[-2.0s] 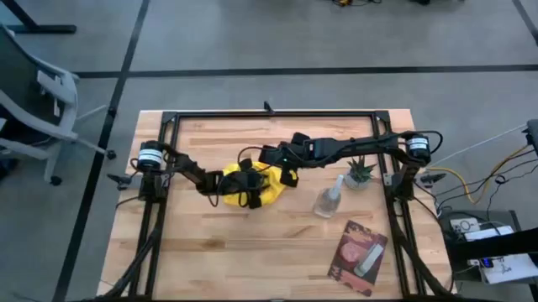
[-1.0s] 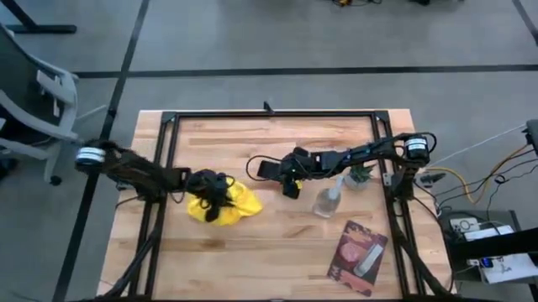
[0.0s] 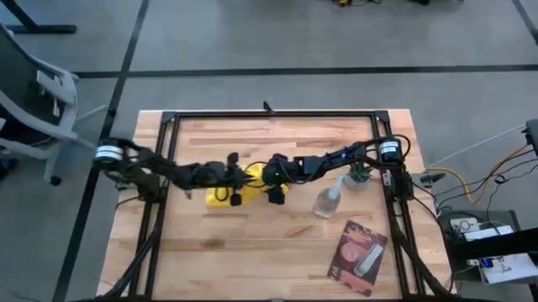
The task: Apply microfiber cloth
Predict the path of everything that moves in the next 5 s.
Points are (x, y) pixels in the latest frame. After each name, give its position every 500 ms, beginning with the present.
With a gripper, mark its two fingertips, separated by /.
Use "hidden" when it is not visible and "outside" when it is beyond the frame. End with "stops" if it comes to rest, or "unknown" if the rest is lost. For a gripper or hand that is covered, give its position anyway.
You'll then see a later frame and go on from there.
yellow microfiber cloth: (239, 185) (236, 185) (234, 185) (237, 182) (239, 181) (240, 182) (249, 183) (246, 182) (246, 180) (249, 180) (234, 180)
left gripper: (256, 180)/(256, 177) (253, 182)/(253, 179) (251, 182)/(251, 179) (253, 174)/(253, 170) (252, 176)/(251, 170) (247, 177)/(245, 169) (264, 177)/(263, 172) (262, 179)/(261, 173) (262, 174)/(261, 169) (265, 174)/(264, 169) (244, 176)/(243, 171)

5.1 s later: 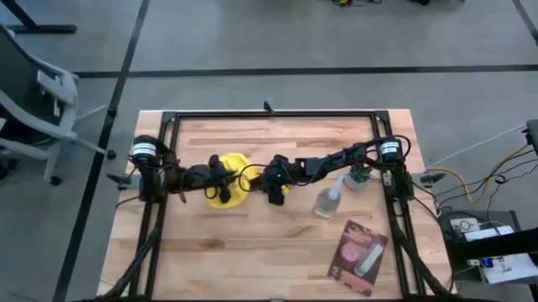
yellow microfiber cloth: (230, 180) (242, 185) (254, 191) (245, 194) (240, 190) (244, 190) (243, 186) (225, 171) (226, 174) (227, 176) (228, 179)
left gripper: (239, 176)/(237, 171) (254, 180)/(253, 175) (270, 185)/(270, 180) (255, 195)/(256, 190) (252, 186)/(252, 181) (257, 187)/(257, 182) (256, 183)/(255, 178) (232, 168)/(230, 163) (233, 171)/(231, 167) (234, 174)/(232, 170) (236, 178)/(235, 173)

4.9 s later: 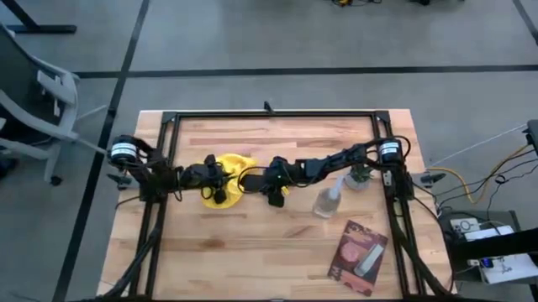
yellow microfiber cloth: (228, 179) (231, 182) (235, 185) (233, 183) (232, 180) (238, 182) (244, 184) (250, 186) (228, 175) (221, 172) (220, 173)
left gripper: (235, 177)/(233, 173) (243, 181)/(242, 176) (251, 185)/(250, 180) (248, 180)/(247, 176) (244, 176)/(243, 172) (252, 178)/(251, 174) (260, 181)/(260, 176) (268, 183)/(268, 178) (238, 173)/(236, 168) (232, 169)/(230, 164) (233, 172)/(230, 163)

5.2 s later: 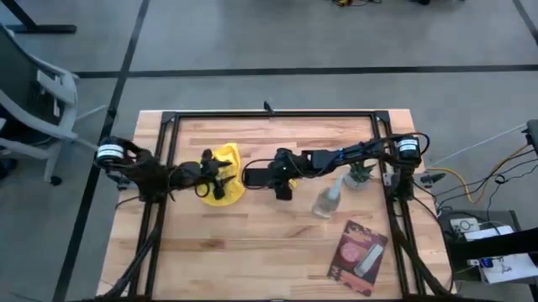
yellow microfiber cloth: (221, 174) (222, 175) (222, 175) (222, 175) (222, 175) (222, 175) (222, 175) (222, 175) (222, 175) (222, 174) (240, 171)
black smartphone: (261, 177) (261, 176) (261, 176) (261, 176) (261, 176) (260, 174) (240, 167) (226, 145) (225, 144) (225, 146) (231, 154)
left gripper: (235, 176)/(232, 163) (246, 190)/(244, 169) (250, 186)/(249, 167) (255, 186)/(254, 168) (256, 185)/(255, 169) (254, 182)/(253, 166) (236, 175)/(233, 159) (225, 156)/(215, 143) (224, 155)/(214, 142) (224, 157)/(214, 143) (229, 164)/(221, 150)
right gripper: (266, 169)/(265, 185) (266, 169)/(266, 185) (266, 169)/(266, 185) (266, 169)/(266, 185) (266, 169)/(266, 185) (266, 165)/(265, 184) (269, 156)/(268, 179) (247, 169)/(245, 188) (232, 178)/(231, 197) (227, 180)/(227, 190) (241, 177)/(241, 181)

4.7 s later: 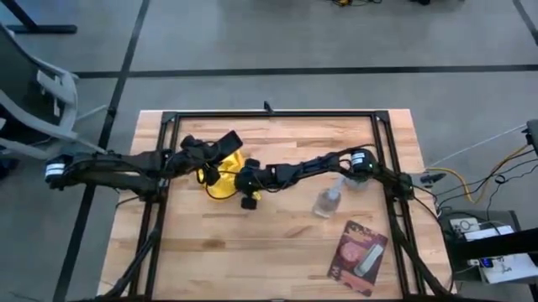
yellow microfiber cloth: (222, 173) (252, 169) (275, 167) (267, 172) (266, 172) (265, 173) (265, 172) (271, 169) (272, 168) (269, 169) (276, 165)
black smartphone: (225, 147) (235, 158) (244, 170) (251, 181) stops
left gripper: (224, 158)/(214, 144) (233, 168)/(225, 154) (241, 179)/(236, 164) (245, 189)/(245, 173) stops
right gripper: (229, 181)/(229, 185) (250, 175)/(250, 179) (264, 171)/(264, 175) (254, 178)/(253, 182) (253, 178)/(252, 182) (251, 178)/(251, 182) (252, 177)/(251, 182) (259, 176)/(259, 180) (258, 176)/(258, 180) (254, 176)/(253, 180) (265, 173)/(264, 177)

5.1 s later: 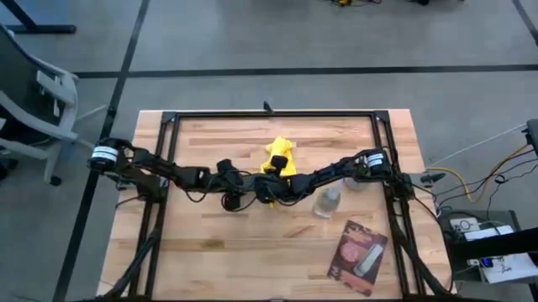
black smartphone: (251, 182) (251, 181) (253, 180) (255, 180) (256, 182) (259, 184) (261, 181) (263, 178) stops
left gripper: (245, 190)/(245, 174) (246, 190)/(244, 174) (248, 188)/(246, 173) (251, 189)/(246, 175) (252, 193)/(244, 180) (256, 196)/(248, 183) (259, 193)/(250, 180) (261, 189)/(252, 176) stops
right gripper: (268, 172)/(267, 176) (271, 174)/(270, 179) (263, 177)/(262, 181) (269, 176)/(268, 180) (274, 173)/(273, 178) (276, 172)/(276, 176) (280, 171)/(279, 175) stops

